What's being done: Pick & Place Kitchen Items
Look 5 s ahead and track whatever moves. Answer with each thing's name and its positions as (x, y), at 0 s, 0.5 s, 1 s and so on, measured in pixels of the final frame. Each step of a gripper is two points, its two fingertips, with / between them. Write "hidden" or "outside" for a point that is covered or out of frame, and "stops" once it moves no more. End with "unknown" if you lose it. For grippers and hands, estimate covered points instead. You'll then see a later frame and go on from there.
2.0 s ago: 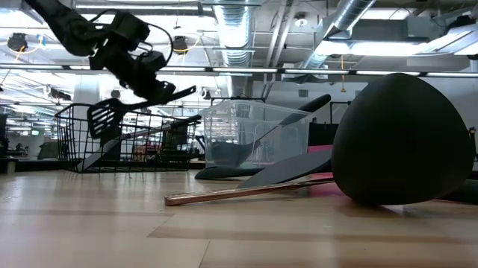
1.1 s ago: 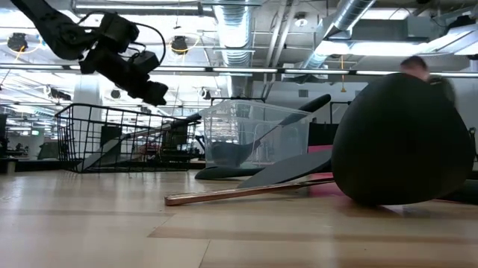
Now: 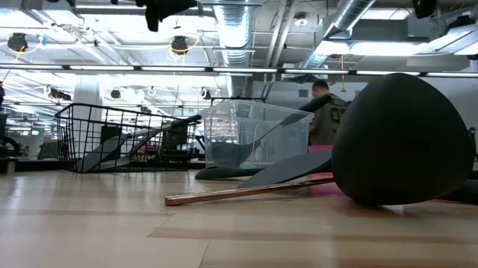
wide round turner with steel neck and black handle: (355, 176) (355, 176) (355, 176) (355, 176) (355, 175) (355, 173) (329, 141) (347, 174) (346, 175) (345, 176) (344, 162)
large black ladle: (403, 140) (403, 140) (403, 140) (403, 140) (403, 140) (403, 140) (403, 140) (376, 139) stops
robot's left gripper: (197, 2)/outside (208, 28)/outside outside outside outside outside outside outside stops
robot's right gripper: outside (375, 4)/(376, 21) (370, 66)/(375, 80) (456, 146)/(452, 160) outside outside (461, 155)/(460, 155) (428, 136)/(428, 136) (414, 147)/(404, 149) (410, 198)/(396, 192) (407, 184)/(401, 182)

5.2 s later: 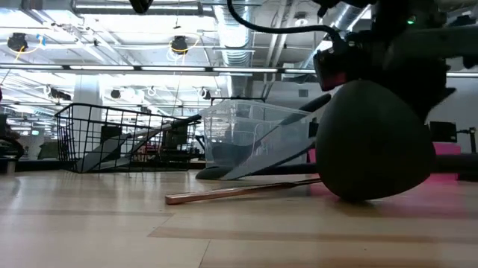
wide round turner with steel neck and black handle: (344, 153) (321, 165) (318, 165) (315, 164) (318, 161) (329, 155) (314, 139) (280, 124) (274, 124) (265, 118) (243, 100)
copper table knife: (263, 188) (258, 189) (256, 190) stops
large black ladle: (374, 141) (382, 138) (389, 138) (396, 137) (401, 136) stops
robot's left gripper: outside (198, 1)/outside (205, 35)/outside (204, 32)/outside (203, 31)/outside (207, 37)/outside (210, 42)/(204, 3) (201, 44)/(176, 10) (205, 102)/(186, 83) (201, 112)/(197, 108) (199, 89)/(199, 89)
robot's right gripper: (398, 162)/(393, 162) (378, 124)/(378, 124) (395, 139)/(393, 140) outside/(449, 179) (461, 206)/(452, 204) (449, 185)/(443, 185) (426, 154)/(421, 155) (387, 121)/(383, 124) (377, 117)/(374, 120) (366, 112)/(363, 116) (352, 73)/(346, 89)

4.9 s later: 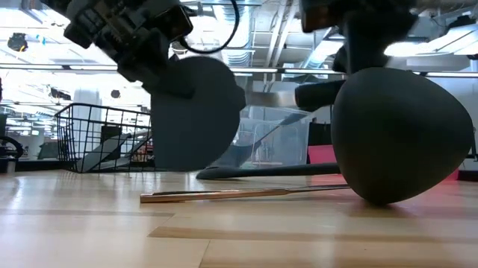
wide round turner with steel neck and black handle: (250, 106) (217, 76) (198, 52) (112, 100) (99, 135) (87, 169) (86, 171) (86, 171) (86, 171) (78, 166) (93, 26)
large black ladle: (402, 136) (402, 136) (438, 149) stops
slim black silicone utensil: (273, 170) (273, 170) (267, 179) stops
robot's left gripper: (197, 99)/(197, 99) (202, 40)/(202, 40) outside outside outside (171, 69)/(151, 42) (178, 98)/(162, 72) (172, 151)/(158, 148) (159, 197)/(152, 204) (155, 182)/(153, 182) (184, 12)/(186, 6)
robot's right gripper: (356, 92)/(351, 101) outside/(333, 3) outside outside outside/(302, 13) outside outside outside outside outside outside

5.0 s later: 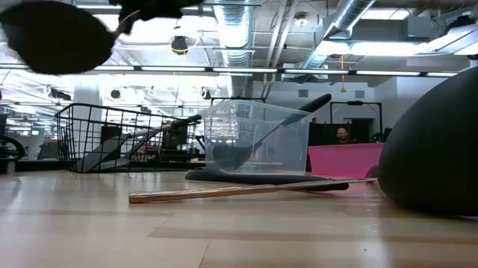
wide round turner with steel neck and black handle: (93, 26) (127, 46) (143, 73) (132, 105) (127, 137) (125, 144) stops
robot's left gripper: (184, 12)/(186, 6) (169, 14)/(173, 12) (171, 63)/(174, 62) (160, 83)/(163, 83) (158, 85)/(169, 83) (196, 26)/(200, 11) (199, 49)/(192, 21) (228, 94)/(230, 69) (277, 117)/(300, 99) (271, 172)/(296, 167) (266, 197)/(285, 202)

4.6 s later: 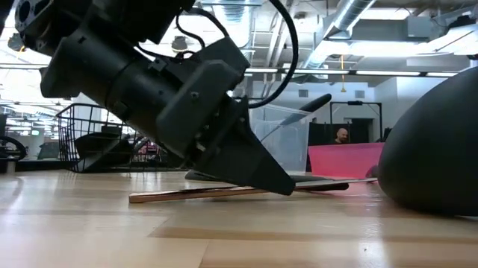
copper table knife: (250, 190) (247, 187) (243, 185) (240, 179) (238, 160) (235, 142) (235, 71) (233, 7) (234, 9) (235, 13) (236, 16)
robot's left gripper: (267, 186)/(292, 187) (265, 200)/(280, 205) (265, 211)/(266, 211) (270, 182)/(270, 182) (256, 146)/(256, 145) (255, 145)/(255, 145) (261, 71)/(261, 71) (251, 7)/(251, 7) stops

